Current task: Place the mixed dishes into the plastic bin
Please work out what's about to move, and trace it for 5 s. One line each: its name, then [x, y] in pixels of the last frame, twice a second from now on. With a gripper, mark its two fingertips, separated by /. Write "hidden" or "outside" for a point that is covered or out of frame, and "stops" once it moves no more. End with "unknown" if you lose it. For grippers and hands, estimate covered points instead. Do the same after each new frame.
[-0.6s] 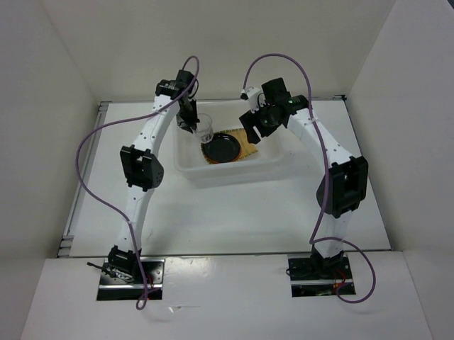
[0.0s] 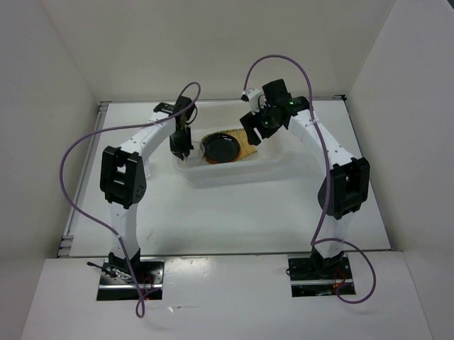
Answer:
clear plastic cup: [140, 164] [140, 164] [140, 164] [140, 164] [140, 164] [144, 167] [139, 116] [182, 116] [190, 124] [189, 131] [189, 138]
robot's left gripper: [184, 160]/[185, 159] [184, 165]/[194, 164] [164, 103]/[184, 98] [122, 162]/[140, 154] [122, 173]/[139, 165] [132, 170]/[132, 170] [127, 119]/[127, 119] [175, 114]/[175, 114] [177, 124]/[177, 124] [181, 133]/[181, 133] [177, 137]/[192, 135]

